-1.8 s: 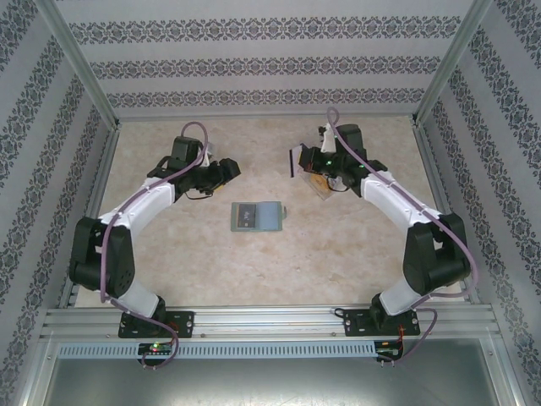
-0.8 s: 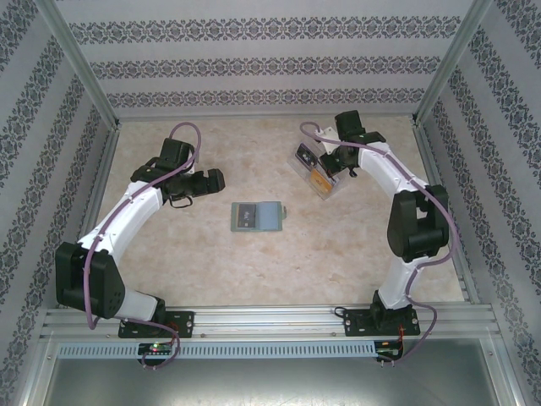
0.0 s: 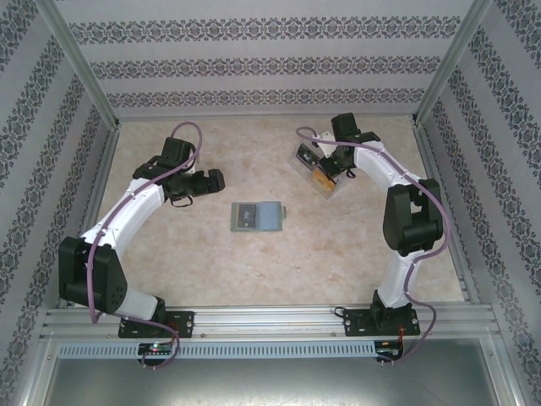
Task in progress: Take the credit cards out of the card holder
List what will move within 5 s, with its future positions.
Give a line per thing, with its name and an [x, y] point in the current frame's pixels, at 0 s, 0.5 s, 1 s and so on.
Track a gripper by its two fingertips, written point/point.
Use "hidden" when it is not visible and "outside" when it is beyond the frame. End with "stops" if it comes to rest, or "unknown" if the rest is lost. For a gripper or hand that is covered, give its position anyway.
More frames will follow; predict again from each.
black credit card: [247, 216] [247, 216] [247, 216] [247, 216] [247, 216] [247, 216] [248, 216] [249, 216] [250, 216] [251, 216] [262, 216]
robot's left gripper: [191, 191]/[219, 185] [191, 191]/[219, 185] [191, 191]/[219, 185] [186, 192]/[214, 184] [183, 194]/[210, 183] [196, 198]/[216, 188] [220, 205]/[231, 199] [236, 217]/[243, 213] [239, 218]/[245, 214] [244, 216]/[248, 213] [263, 212]/[272, 206]
robot's right gripper: [328, 169]/[328, 168] [327, 171]/[330, 168] [326, 160]/[338, 155] [277, 188]/[295, 184] [247, 209]/[263, 207] [251, 215]/[265, 212] [257, 214]/[266, 212] [258, 214]/[266, 212] [258, 213]/[266, 212] [260, 211]/[270, 211] [275, 202]/[288, 203]

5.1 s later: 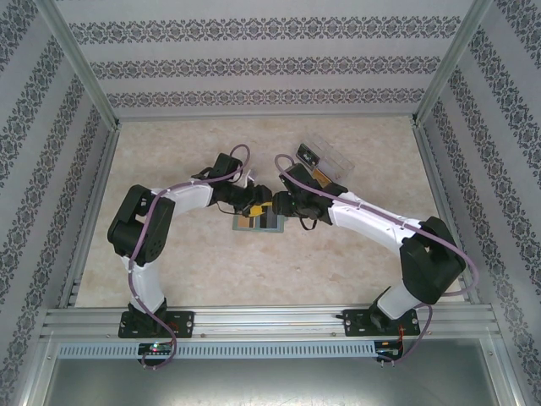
black credit card: [268, 217] [269, 217] [269, 217] [267, 217] [266, 216] [263, 214] [251, 210] [244, 202] [245, 186] [247, 169] [252, 165]
robot's left gripper: [265, 210]/[274, 203] [256, 205]/[262, 201] [255, 206]/[261, 202] [258, 211]/[263, 208] [261, 210]/[264, 208] [259, 207]/[260, 207] [242, 199]/[243, 199] [242, 191]/[242, 191] [242, 156]/[242, 156] [241, 154]/[241, 154] [230, 166]/[235, 157]
robot's right gripper: [278, 205]/[292, 205] [274, 211]/[279, 211] [276, 213]/[279, 213] [274, 214]/[277, 214] [274, 214]/[277, 214] [274, 214]/[277, 214] [272, 205]/[277, 206] [262, 200]/[273, 202] [260, 164]/[268, 173] [255, 157]/[258, 165] [255, 164]/[256, 165]

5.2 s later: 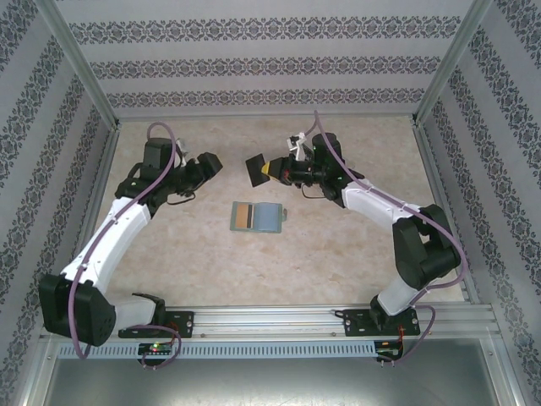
black credit card: [257, 170] [295, 149] [305, 142] [306, 149] [306, 153] stops
robot's left gripper: [204, 179]/[220, 166] [156, 190]/[188, 180] [155, 191]/[188, 184] [158, 191]/[191, 185] [161, 192]/[193, 186] [163, 192]/[195, 187] [176, 197]/[206, 190] [201, 205]/[226, 194] [210, 208]/[231, 197] [228, 210]/[241, 203] [238, 210]/[244, 208]
robot's right gripper: [264, 170]/[264, 170] [299, 151]/[300, 151] [309, 141]/[309, 141] [309, 149]/[309, 149] [309, 152]/[310, 152] [308, 153]/[313, 149] [305, 151]/[320, 149] [262, 193]/[276, 195] [248, 208]/[256, 211] [249, 208]/[256, 211] [253, 208]/[258, 210]

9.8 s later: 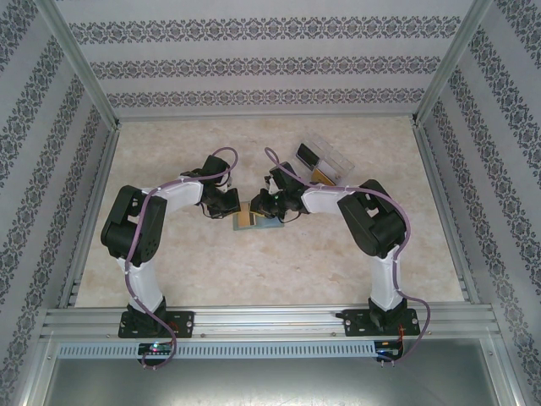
robot's right gripper: [251, 211]/[254, 212] [256, 211]/[259, 212] [253, 212]/[256, 213] [256, 210]/[259, 211] [254, 212]/[257, 213] [255, 213]/[255, 213] [262, 211]/[262, 211] [256, 211]/[261, 213] [257, 214]/[261, 216] stops

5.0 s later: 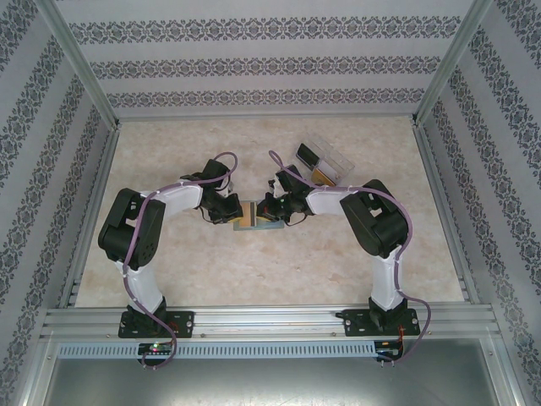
orange credit card: [247, 215] [244, 214] [245, 214] [245, 214] [251, 213] [256, 212] [257, 212] [260, 212] [260, 212] [268, 210] [287, 193]
robot's left gripper: [239, 219]/[241, 218] [236, 216]/[239, 215] [236, 216]/[237, 216] [238, 218]/[240, 217] [237, 218]/[240, 217] [237, 217]/[239, 216] [248, 210]/[248, 210] [249, 209]/[249, 209] [249, 209]/[249, 209] [248, 209]/[249, 209] [236, 193]/[253, 189]
robot's right gripper: [256, 216]/[257, 216] [259, 215]/[260, 215] [252, 212]/[256, 214] [254, 214]/[255, 215] [255, 214]/[256, 214] [265, 212]/[265, 212] [266, 213]/[266, 213] [270, 212]/[270, 213] [265, 210]/[269, 212] [270, 209]/[270, 209] [290, 185]/[290, 185]

